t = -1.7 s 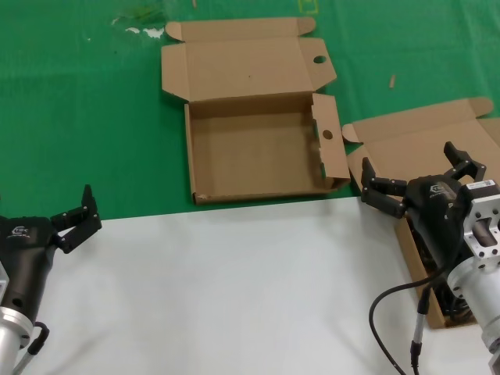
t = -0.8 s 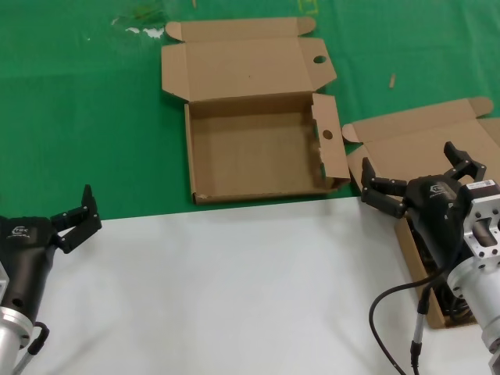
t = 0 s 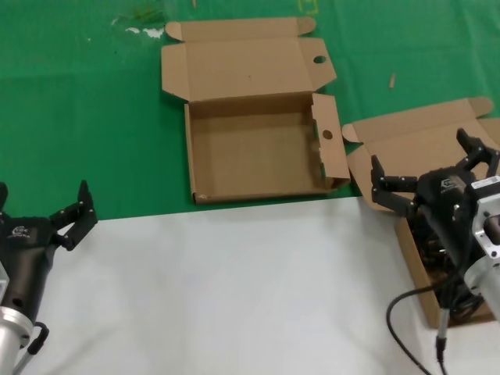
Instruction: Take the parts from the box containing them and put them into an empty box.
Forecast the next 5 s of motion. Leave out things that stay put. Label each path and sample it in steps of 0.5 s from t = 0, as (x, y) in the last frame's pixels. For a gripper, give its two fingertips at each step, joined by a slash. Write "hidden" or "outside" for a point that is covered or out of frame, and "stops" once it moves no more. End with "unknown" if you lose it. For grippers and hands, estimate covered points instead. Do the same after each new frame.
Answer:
bundled black power cord: (475, 249) (475, 249) (475, 249) (475, 249) (475, 249) (475, 249) (475, 249) (475, 249) (473, 250) (441, 208) (366, 139)
robot's left gripper: (3, 184)/(80, 183) (15, 179)/(71, 178) (34, 175)/(55, 175) (41, 174)/(48, 174) stops
robot's right gripper: (373, 160)/(455, 133) (350, 165)/(410, 89) (387, 220)/(391, 128) (470, 258)/(441, 176) outside/(469, 208) outside/(467, 230) (488, 280)/(468, 235) (473, 267)/(465, 246) (466, 258)/(463, 250) (451, 215)/(449, 207) (343, 141)/(342, 133)

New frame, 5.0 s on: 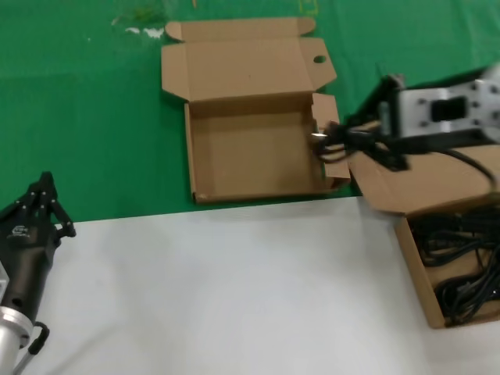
bundled black power cord: (366, 139) (321, 136) (277, 133) (254, 145) (250, 155) stops
robot's left gripper: (42, 174)/(47, 174) (42, 174)/(47, 174) (42, 174)/(47, 174) (42, 174)/(47, 174) (42, 174)/(47, 174) (42, 174)/(47, 174) (38, 174)/(51, 174) (28, 176)/(60, 175) (10, 181)/(75, 180) outside/(83, 185) outside/(85, 186)
robot's right gripper: (343, 141)/(342, 133) (250, 129)/(249, 122) (233, 133)/(232, 125) (230, 139)/(229, 127) (214, 132)/(217, 95) (204, 153)/(220, 86) (206, 156)/(239, 71) (220, 142)/(272, 65) (252, 132)/(319, 72) (298, 135)/(373, 94) (352, 153)/(431, 132)

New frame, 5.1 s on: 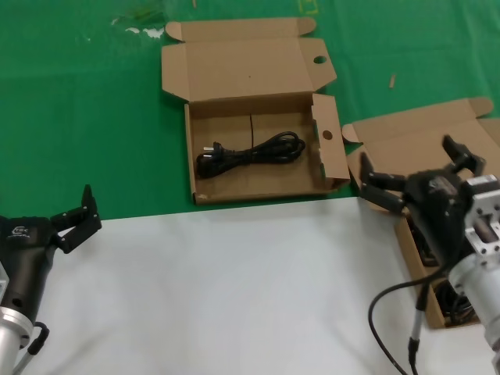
robot's right gripper: (361, 157)/(441, 140) (369, 162)/(449, 147) stops

